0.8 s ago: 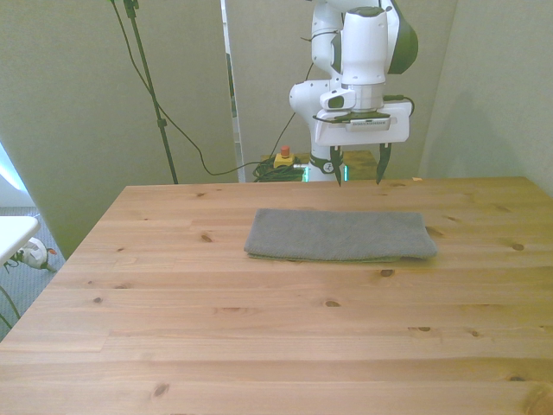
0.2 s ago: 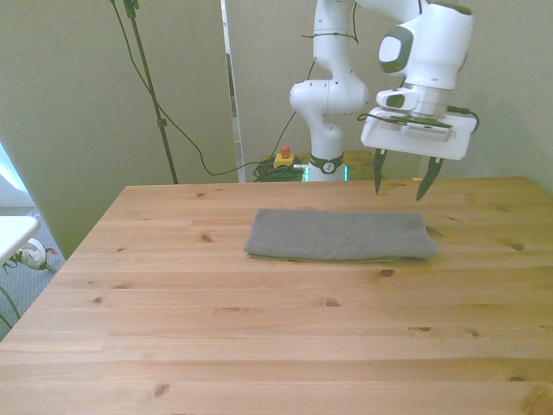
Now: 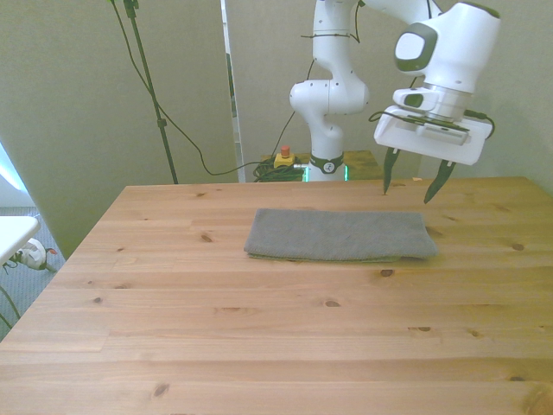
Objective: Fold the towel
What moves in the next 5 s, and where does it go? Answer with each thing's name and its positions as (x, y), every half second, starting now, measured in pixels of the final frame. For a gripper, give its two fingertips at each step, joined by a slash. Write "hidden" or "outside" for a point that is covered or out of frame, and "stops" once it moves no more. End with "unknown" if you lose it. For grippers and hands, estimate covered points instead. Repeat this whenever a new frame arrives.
gray towel: (340, 235) (340, 235) (340, 235) (340, 235) (340, 235) (340, 235) (340, 231) (333, 226) (313, 221) (300, 221) (281, 224)
gripper: (388, 190)/(425, 200) (412, 210)/(444, 226) (408, 215)/(435, 233) (387, 216)/(413, 236) (386, 218)/(413, 237) (392, 225)/(408, 236) (398, 221)/(405, 225) (378, 185)/(379, 185) (328, 179)/(328, 179) (297, 183)/(297, 183) (277, 186)/(277, 186)

